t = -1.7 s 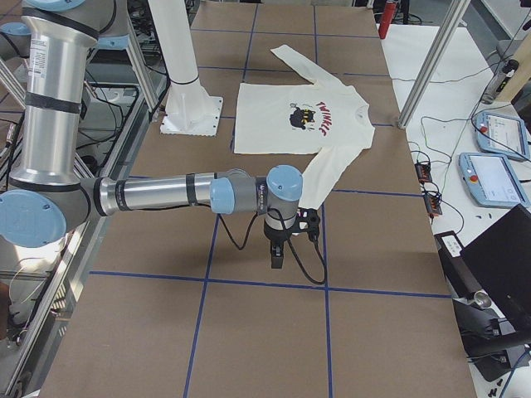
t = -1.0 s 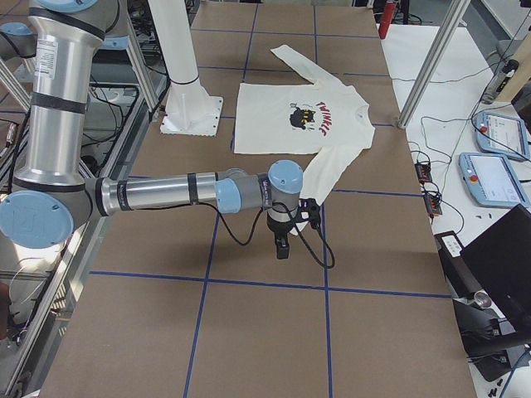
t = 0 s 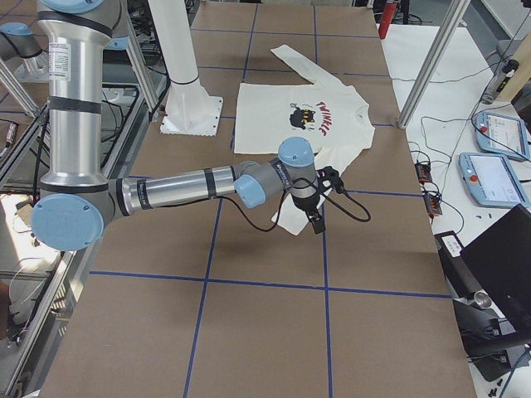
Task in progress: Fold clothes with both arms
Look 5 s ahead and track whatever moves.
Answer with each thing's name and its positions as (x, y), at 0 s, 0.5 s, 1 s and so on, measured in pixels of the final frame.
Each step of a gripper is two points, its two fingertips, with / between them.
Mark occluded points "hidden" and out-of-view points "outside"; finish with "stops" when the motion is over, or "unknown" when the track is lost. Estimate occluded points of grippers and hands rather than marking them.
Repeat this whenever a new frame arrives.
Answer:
robot's right gripper: (306, 210)/(318, 231) (310, 198)/(315, 220) (304, 197)/(308, 218) (302, 214)/(305, 232) (300, 221)/(302, 238) (299, 223)/(301, 237) (298, 223)/(300, 236) (297, 225)/(298, 235) (300, 224)/(300, 225) (305, 191)/(305, 192) (319, 133)/(319, 134)

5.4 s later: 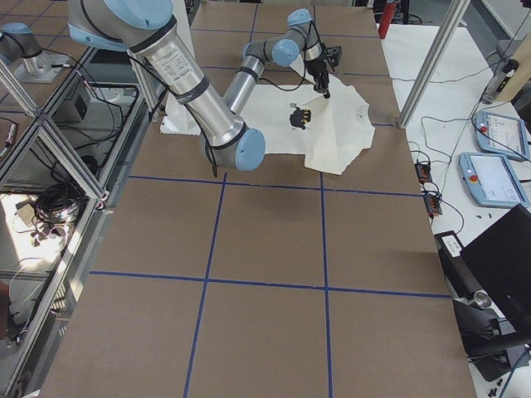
robot's left gripper: outside outside outside outside outside outside/(308, 7) (307, 18)/(299, 24) (293, 30)/(284, 37) (286, 41)/(277, 47) (282, 45)/(272, 51) (280, 47)/(271, 52)
robot's right gripper: (328, 98)/(328, 98) (330, 64)/(330, 64) (320, 64)/(320, 65) (323, 58)/(320, 65) (338, 60)/(333, 72) (345, 86)/(345, 99) (338, 127)/(346, 142) (325, 160)/(333, 180) (319, 167)/(325, 188) stops

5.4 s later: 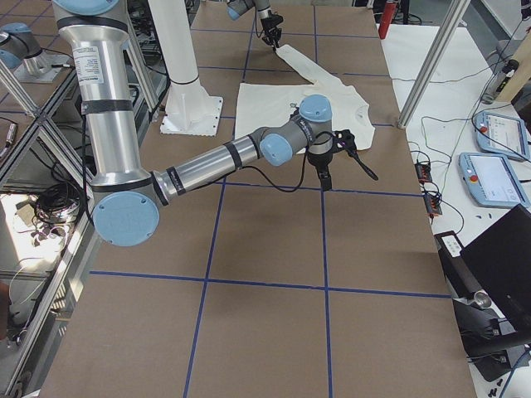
robot's left gripper: (278, 49)/(274, 52) (277, 51)/(277, 51) (290, 48)/(290, 48) (316, 56)/(316, 56) (343, 72)/(343, 72) (327, 105)/(327, 105) (308, 120)/(305, 122) (317, 110)/(308, 116) (316, 88)/(307, 96) (311, 69)/(301, 76) (317, 58)/(306, 65)
robot's right gripper: (319, 169)/(326, 189) (319, 169)/(326, 190) (314, 183)/(321, 205) (300, 205)/(306, 228) (300, 207)/(307, 230) (301, 206)/(307, 229) (302, 205)/(308, 228) (306, 200)/(312, 222) (312, 182)/(318, 203) (317, 142)/(321, 160) (321, 119)/(326, 131)

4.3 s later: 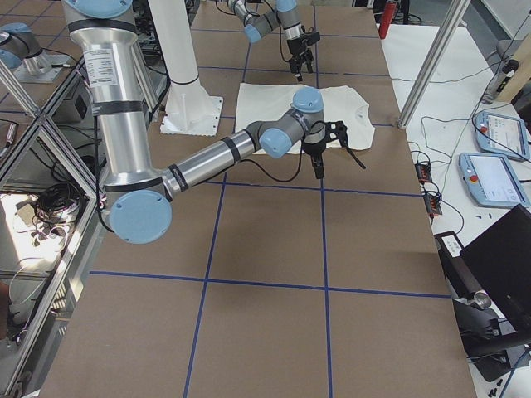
robot's left gripper: (311, 75)/(301, 83) (315, 61)/(304, 68) (319, 54)/(308, 61) (324, 40)/(316, 47) stops
robot's right gripper: (315, 159)/(320, 179) (320, 125)/(324, 139) (323, 114)/(327, 124) (317, 116)/(322, 123) (306, 122)/(310, 127) (302, 127)/(306, 130) (300, 129)/(303, 132) (300, 130)/(302, 132) (301, 133)/(301, 133) (301, 132)/(301, 132) (311, 130)/(311, 130)

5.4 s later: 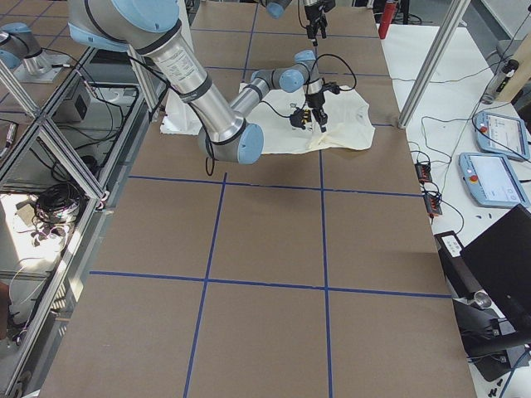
robot's left gripper: (324, 40)/(316, 47) (324, 40)/(316, 47) (324, 40)/(316, 47) (319, 43)/(312, 50) (297, 51)/(292, 57) (269, 63)/(267, 66) (248, 77)/(248, 81) (245, 82)/(244, 86) (244, 86)/(244, 90) stops
robot's right gripper: (324, 132)/(324, 132) (331, 137)/(331, 137) (332, 132)/(334, 135) (325, 115)/(327, 128) (291, 113)/(289, 129) (262, 118)/(255, 134) (255, 125)/(247, 141) stops

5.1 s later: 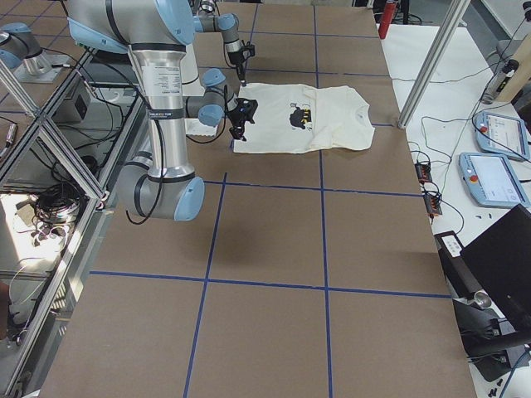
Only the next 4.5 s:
cream long-sleeve shirt with cat print: (303, 118) (303, 118) (303, 118) (303, 118) (303, 118) (303, 118) (303, 117) (302, 116) (297, 113) (279, 106)
robot's left gripper: (245, 87)/(245, 88) (244, 88)/(244, 88) (244, 88)/(244, 88) (244, 88)/(244, 88) (244, 88)/(244, 88) (244, 88)/(244, 88) (244, 88)/(244, 88) (244, 88)/(244, 88) (239, 74)/(239, 74) (234, 42)/(234, 42)
robot's right gripper: (253, 125)/(245, 141) (242, 136)/(235, 148) (238, 147)/(232, 158) (236, 148)/(231, 157) (236, 150)/(232, 157) (236, 149)/(233, 156) (238, 149)/(237, 152) (238, 150)/(238, 150) (236, 131)/(236, 131) (224, 105)/(224, 106)

